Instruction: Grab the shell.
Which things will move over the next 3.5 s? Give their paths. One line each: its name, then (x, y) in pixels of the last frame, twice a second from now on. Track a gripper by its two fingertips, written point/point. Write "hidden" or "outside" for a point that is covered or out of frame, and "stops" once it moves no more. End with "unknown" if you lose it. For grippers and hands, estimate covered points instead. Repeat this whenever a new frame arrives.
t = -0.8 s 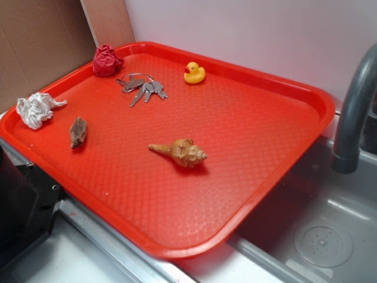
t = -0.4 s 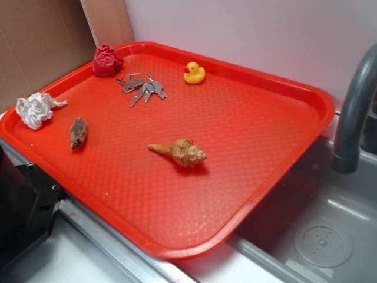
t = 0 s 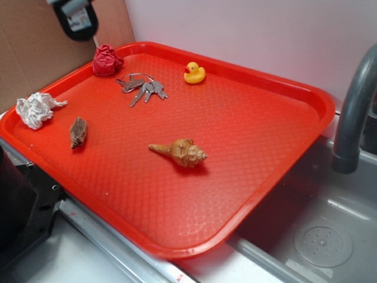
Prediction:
tan spiral seashell: (181, 153) (181, 153) (181, 153) (181, 153) (180, 153) (170, 148) (109, 83) (75, 26)
robot's right gripper: (84, 14)/(98, 32) (104, 19)/(112, 39) (157, 74)/(158, 106) (191, 115)/(189, 151) (202, 144)/(196, 179) (194, 148)/(191, 177) (124, 81)/(134, 101) (85, 27)/(119, 33)

